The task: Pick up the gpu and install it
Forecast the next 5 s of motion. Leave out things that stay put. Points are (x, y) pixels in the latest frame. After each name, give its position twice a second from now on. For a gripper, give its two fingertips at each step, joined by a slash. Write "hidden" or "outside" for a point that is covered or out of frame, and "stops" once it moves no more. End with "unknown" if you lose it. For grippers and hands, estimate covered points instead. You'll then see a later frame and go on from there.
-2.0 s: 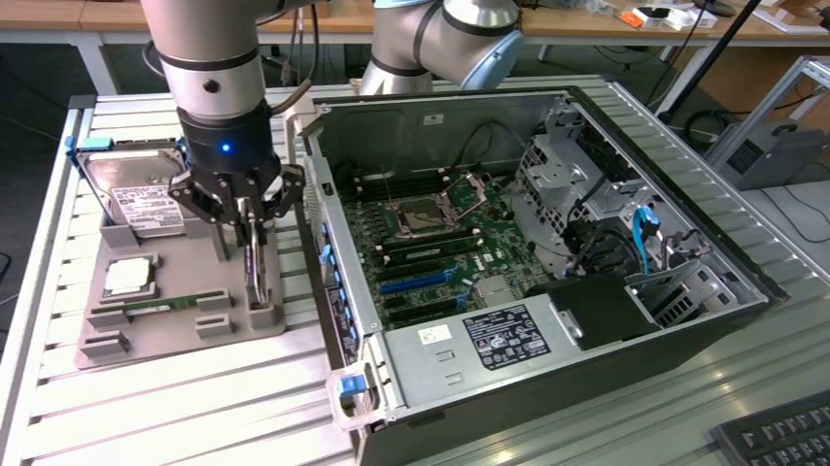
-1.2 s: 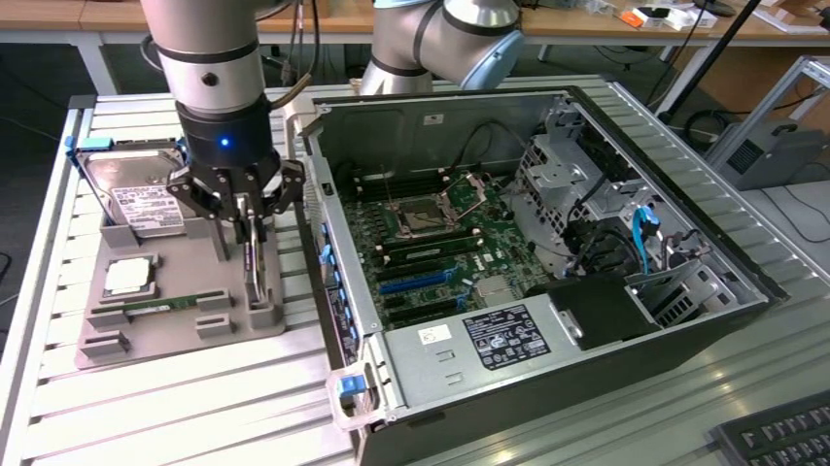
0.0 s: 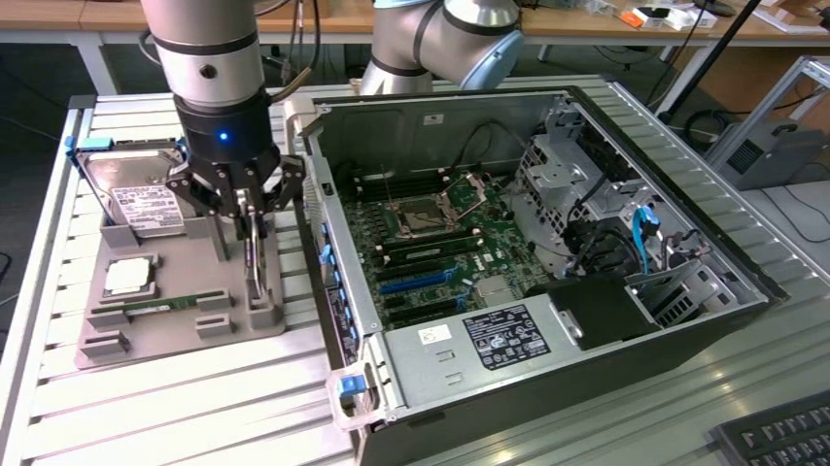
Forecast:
black two-finger gripper: (243, 239)/(262, 237) (242, 238)/(262, 235) (241, 236)/(262, 234) (241, 234)/(262, 232) (240, 233)/(261, 230) (240, 231)/(261, 229) (240, 230)/(261, 227) stops

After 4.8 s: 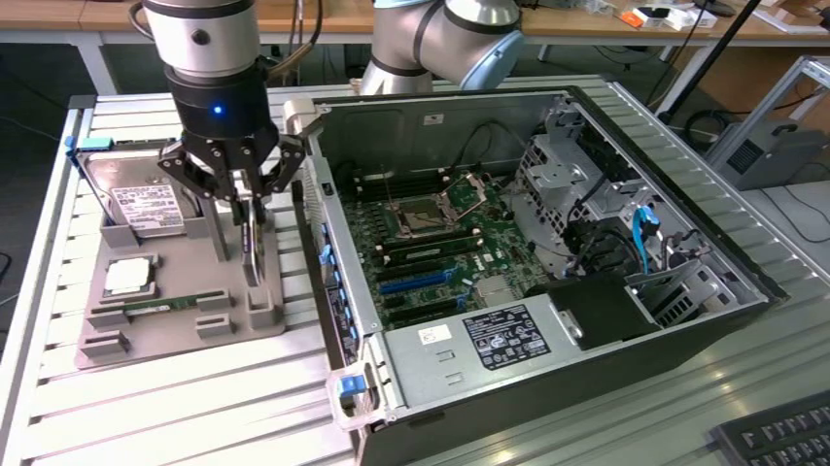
graphics card: (252, 238) (252, 236) (251, 234) (250, 233) (250, 231) (250, 229) (250, 228) (249, 226) (249, 224) stops
black two-finger gripper: (239, 224)/(261, 221) (239, 222)/(260, 219) (238, 220)/(259, 218) (237, 218)/(259, 216) (237, 217)/(259, 214) (236, 215)/(259, 213) (236, 213)/(259, 211) (236, 212)/(258, 209) (235, 210)/(258, 207) (234, 207)/(258, 204) (234, 203)/(257, 200)

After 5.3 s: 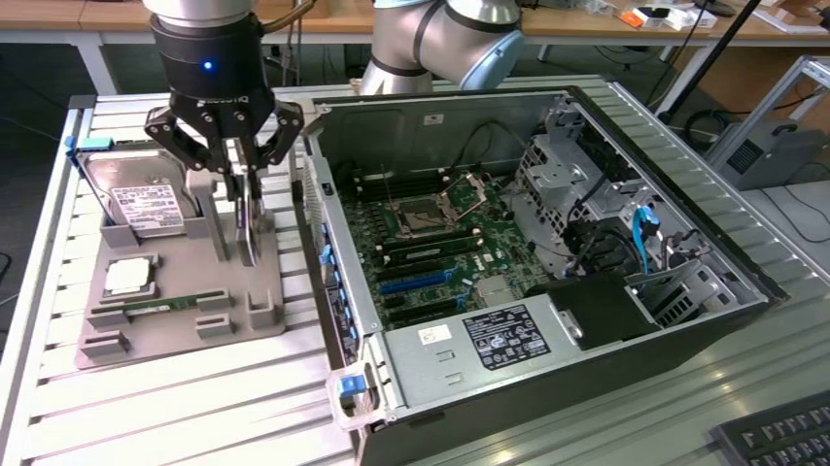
graphics card: (248, 216) (246, 211) (245, 207) (244, 205) (244, 202) (243, 200) (243, 198) (243, 195) (242, 193) stops
black two-finger gripper: (233, 201)/(257, 198) (232, 194)/(255, 191) (231, 189)/(254, 186) (230, 187)/(254, 184) (229, 184)/(254, 182) (229, 182)/(254, 179) (229, 180)/(253, 177) (228, 177)/(253, 175) (228, 174)/(252, 172) stops

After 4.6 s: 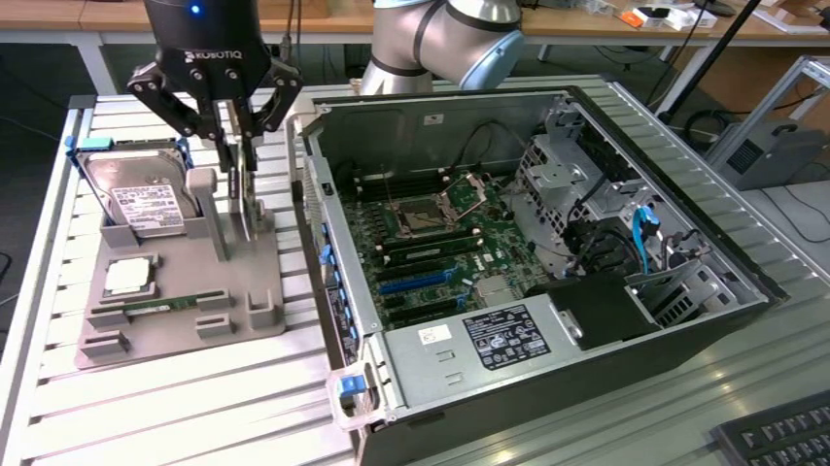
graphics card: (241, 190) (241, 188) (240, 185) (240, 183) (239, 180) (239, 177) (238, 174) (237, 171) (237, 168) stops
black two-finger gripper: (227, 171)/(252, 168) (226, 168)/(251, 166) (225, 166)/(251, 163) (224, 163)/(250, 161) (224, 160)/(249, 158) (223, 157)/(249, 155) (222, 154)/(248, 151) (222, 150)/(248, 148) (221, 147)/(247, 144) stops

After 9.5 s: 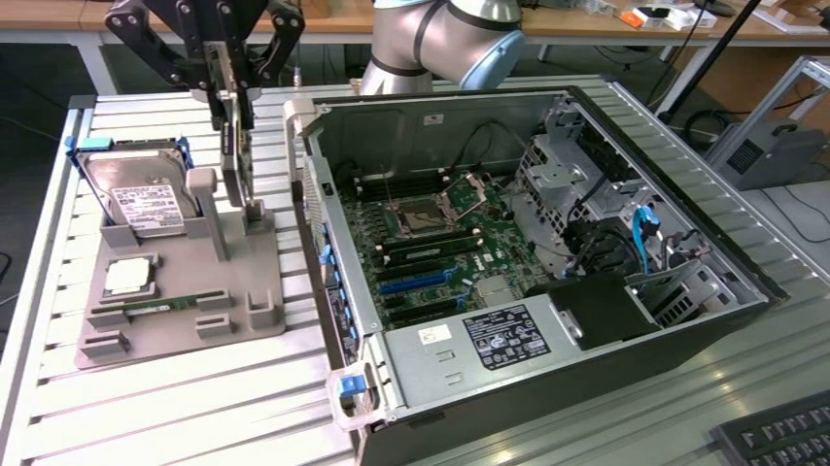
graphics card: (236, 153) (239, 153) (241, 153) (244, 154) (246, 154) (249, 154) (253, 154) (258, 154) (263, 154) (266, 154) (271, 155)
black two-finger gripper: (220, 131)/(248, 128) (223, 131)/(250, 129) (226, 131)/(253, 129) (228, 132)/(255, 129) (231, 132)/(258, 129) (233, 132)/(261, 129) (237, 132)/(265, 129) (242, 132)/(269, 129) (247, 132)/(273, 129) (250, 132)/(277, 129) (255, 133)/(281, 130)

